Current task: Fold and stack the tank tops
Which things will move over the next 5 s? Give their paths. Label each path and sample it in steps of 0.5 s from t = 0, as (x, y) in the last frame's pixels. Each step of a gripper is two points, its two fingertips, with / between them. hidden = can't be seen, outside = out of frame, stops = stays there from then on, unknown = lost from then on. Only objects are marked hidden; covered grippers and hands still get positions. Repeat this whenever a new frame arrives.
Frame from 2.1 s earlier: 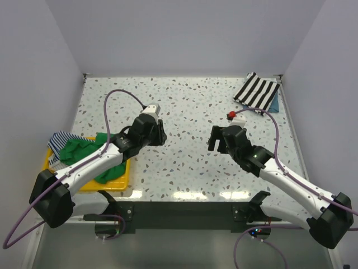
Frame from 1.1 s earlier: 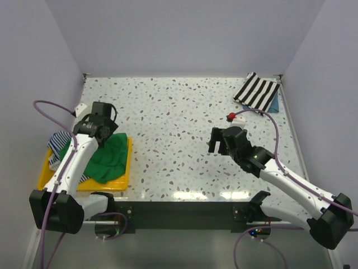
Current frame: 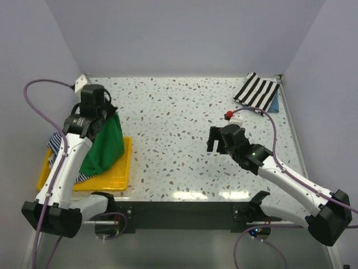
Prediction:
green tank top: (103, 144) (160, 119) (173, 143) (175, 146) (174, 146) (173, 144) (173, 143) (172, 139) (179, 124) (196, 99) (195, 92)
robot's left gripper: (112, 106)/(112, 106) (188, 100)/(188, 100) (178, 164)/(183, 165) (182, 159)/(188, 161) (189, 160)/(195, 162) (194, 181)/(201, 187) (196, 175)/(203, 181) (196, 175)/(196, 175) (166, 128)/(166, 128) (135, 78)/(135, 78) (129, 66)/(129, 66)
robot's right gripper: (208, 142)/(227, 143) (224, 125)/(244, 130) (219, 138)/(240, 141) (213, 152)/(230, 154) (214, 141)/(222, 143) (213, 140)/(215, 141) (213, 140)/(213, 141) (213, 139)/(213, 139) (227, 96)/(227, 96) (257, 46)/(258, 46) (268, 43)/(268, 43)

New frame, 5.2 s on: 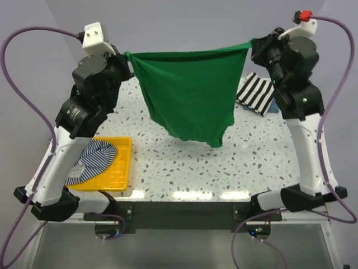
green tank top: (191, 92) (184, 62) (184, 77) (185, 114) (186, 122) (186, 122) (186, 122) (186, 122) (180, 121) (179, 123) (179, 124)
robot's left gripper: (125, 55)/(125, 55) (142, 19)/(142, 19) (136, 54)/(136, 54) (145, 154)/(153, 152) (141, 120)/(146, 117) (143, 110)/(148, 108) (146, 111)/(148, 109) (147, 110)/(147, 110) (136, 116)/(136, 116) (132, 116)/(133, 116) (154, 103)/(155, 103)
robot's right gripper: (255, 40)/(256, 40) (230, 20)/(231, 20) (240, 67)/(240, 67) (228, 151)/(241, 159) (199, 143)/(207, 144) (169, 152)/(173, 151) (155, 162)/(159, 160) (156, 166)/(158, 165) (164, 174)/(164, 174) (159, 174)/(159, 174) (178, 165)/(178, 165)

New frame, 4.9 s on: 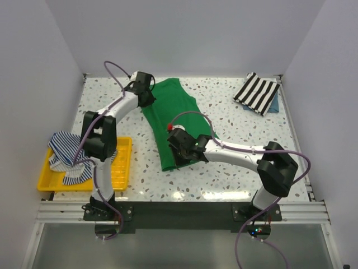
green tank top: (179, 124) (180, 125) (181, 125) (182, 126) (182, 126) (182, 126) (182, 127) (179, 133) stops
robot's left gripper: (151, 103)/(151, 103) (161, 110)/(161, 110) (159, 109)/(159, 109) (160, 107)/(160, 107) (161, 110)/(165, 108) (158, 100)/(164, 98) (160, 118)/(161, 118) (157, 120)/(159, 120) (157, 115)/(164, 113) (183, 129)/(189, 129) (189, 154)/(192, 155)
robot's right gripper: (176, 163)/(176, 163) (187, 170)/(187, 170) (187, 165)/(187, 165) (191, 165)/(191, 165) (195, 168)/(199, 167) (184, 156)/(186, 156) (177, 168)/(179, 168) (156, 182)/(159, 181) (185, 134)/(190, 134) (205, 119)/(210, 120) (198, 107)/(203, 109)

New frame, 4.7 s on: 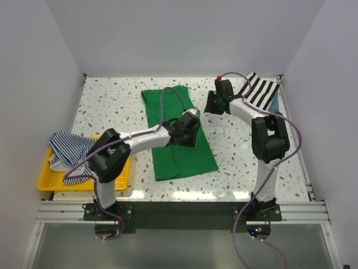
green tank top: (178, 135) (178, 135) (178, 135) (175, 138) (171, 144) (171, 144) (171, 144) (172, 145) (174, 146) stops
robot's left gripper: (189, 143)/(195, 143) (187, 157)/(190, 157) (185, 164)/(188, 165) (178, 171)/(180, 172) (165, 179)/(170, 181) (189, 174)/(197, 179) (201, 184)/(209, 189) (205, 187)/(205, 188) (213, 190)/(213, 190) (208, 186)/(208, 186) (201, 184)/(201, 184)
robot's right gripper: (205, 111)/(210, 112) (197, 109)/(202, 110) (202, 112)/(202, 112) (212, 124)/(212, 124) (208, 130)/(209, 130) (198, 123)/(202, 124) (199, 123)/(199, 123) (199, 123)/(199, 123) (209, 123)/(209, 123) (208, 124)/(211, 126) (204, 125)/(208, 127)

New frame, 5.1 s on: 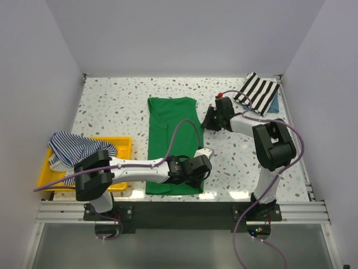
green tank top: (175, 147) (175, 147) (173, 146) (171, 146) (170, 146) (169, 146) stops
robot's left gripper: (201, 184)/(201, 184) (198, 185)/(198, 185) (190, 184)/(190, 184) (181, 186)/(181, 186) (173, 189)/(173, 189) (171, 191)/(171, 191) (170, 192)/(170, 192) (170, 193)/(170, 193) (169, 194)/(170, 194) (169, 182)/(173, 182) (154, 145)/(154, 144)
robot's right gripper: (201, 126)/(206, 127) (203, 127)/(203, 127) (197, 120)/(198, 121) (182, 123)/(183, 123) (176, 124)/(177, 124) (173, 127)/(174, 126) (172, 128)/(172, 128) (170, 129)/(171, 129) (167, 130)/(173, 128) (163, 120)/(176, 118) (191, 92)/(201, 93)

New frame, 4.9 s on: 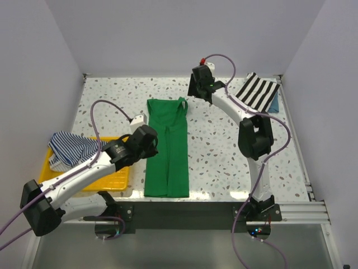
green tank top: (167, 148) (167, 148) (167, 148) (167, 148) (168, 147) (171, 141) (174, 136) (174, 136) (174, 136) (174, 136) (175, 141)
robot's left gripper: (155, 149)/(156, 148) (145, 126)/(145, 126) (148, 125)/(148, 125) (152, 129)/(152, 129) (155, 131)/(155, 131) (157, 135)/(159, 134) (145, 158)/(154, 155) (142, 175)/(151, 172) (144, 174)/(150, 172) (148, 173)/(151, 172) (155, 177)/(155, 177)
robot's right gripper: (191, 93)/(202, 94) (184, 96)/(192, 98) (181, 98)/(185, 99) (179, 101)/(180, 102) (180, 101)/(181, 101) (195, 89)/(199, 91) (200, 92)/(211, 95) (196, 152)/(207, 154) (188, 175)/(199, 176) (185, 179)/(193, 180) (189, 183)/(190, 183)

